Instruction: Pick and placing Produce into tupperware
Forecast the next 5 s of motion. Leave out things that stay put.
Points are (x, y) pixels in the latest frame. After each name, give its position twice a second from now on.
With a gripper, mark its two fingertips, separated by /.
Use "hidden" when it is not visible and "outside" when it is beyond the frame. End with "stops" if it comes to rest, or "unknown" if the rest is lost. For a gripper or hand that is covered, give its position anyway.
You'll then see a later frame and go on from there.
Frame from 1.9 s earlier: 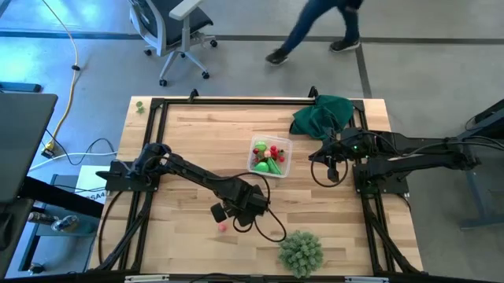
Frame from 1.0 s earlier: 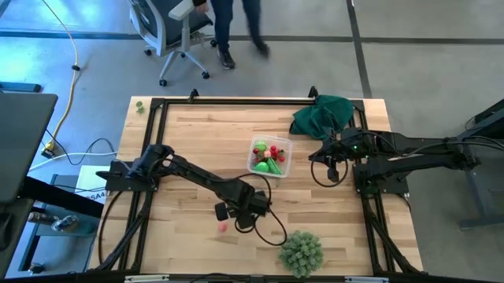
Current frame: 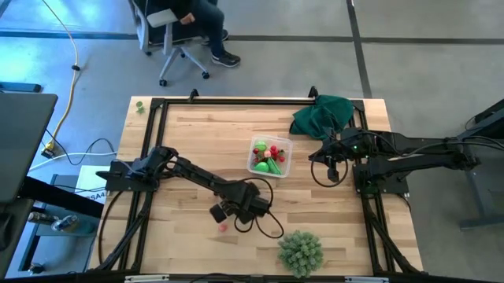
robot's left gripper: (238, 203)/(231, 207) (219, 190)/(215, 197) (219, 188)/(217, 196) (214, 188)/(214, 196) (220, 188)/(219, 196) (220, 192)/(219, 199) stops

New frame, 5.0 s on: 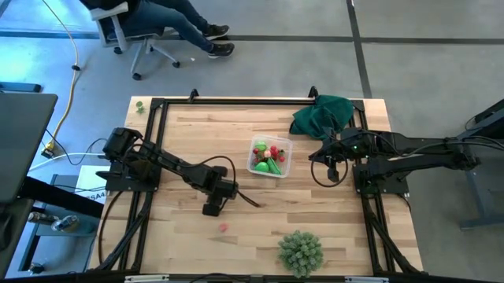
robot's left gripper: (222, 192)/(221, 199) (232, 194)/(230, 199) (237, 192)/(236, 196) (226, 185)/(224, 192) (227, 187)/(222, 197) (224, 186)/(220, 193) (230, 190)/(227, 197) (240, 190)/(236, 196) (253, 181)/(250, 187) (259, 177)/(256, 184) (264, 178)/(260, 187)

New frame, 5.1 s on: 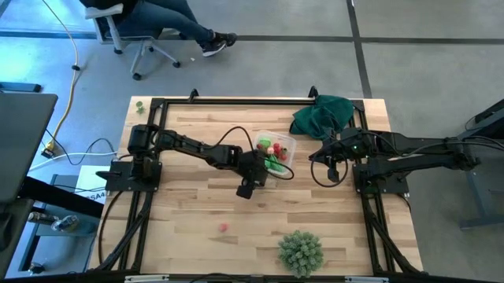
robot's left gripper: (266, 177)/(262, 186) (265, 180)/(261, 189) (265, 180)/(261, 189) (266, 178)/(262, 187) (265, 186)/(259, 194) (263, 185)/(255, 190) (265, 182)/(256, 184) (268, 178)/(260, 182) (255, 178)/(252, 187) (259, 182)/(258, 192) (253, 184)/(252, 193)

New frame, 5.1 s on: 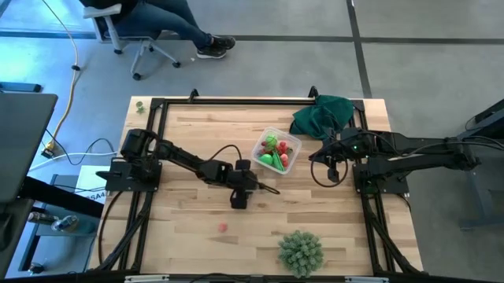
robot's left gripper: (254, 184)/(253, 193) (256, 180)/(256, 190) (260, 182)/(260, 191) (262, 183)/(262, 192) (264, 181)/(265, 191) (264, 182)/(264, 191) (264, 183)/(264, 192) (265, 185)/(265, 191) (266, 184)/(266, 191) (268, 184)/(268, 190) (275, 153)/(275, 159)

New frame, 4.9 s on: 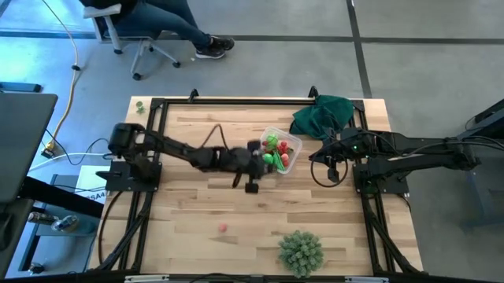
robot's left gripper: (274, 167)/(274, 172) (275, 145)/(274, 153) (274, 147)/(273, 154) (250, 163)/(249, 167) (227, 203)/(227, 203) (221, 216)/(221, 219) (223, 221)/(223, 231) stops

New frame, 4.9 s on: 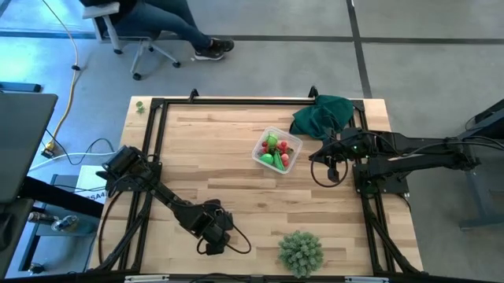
robot's left gripper: (223, 224)/(223, 235) (222, 224)/(223, 234) (222, 226)/(222, 231) (229, 222)/(229, 228) (258, 192)/(259, 199) (282, 153)/(281, 159) (275, 146)/(274, 151) (271, 147)/(270, 152) (272, 148)/(271, 153) (273, 149)/(271, 157) (263, 142)/(261, 147)

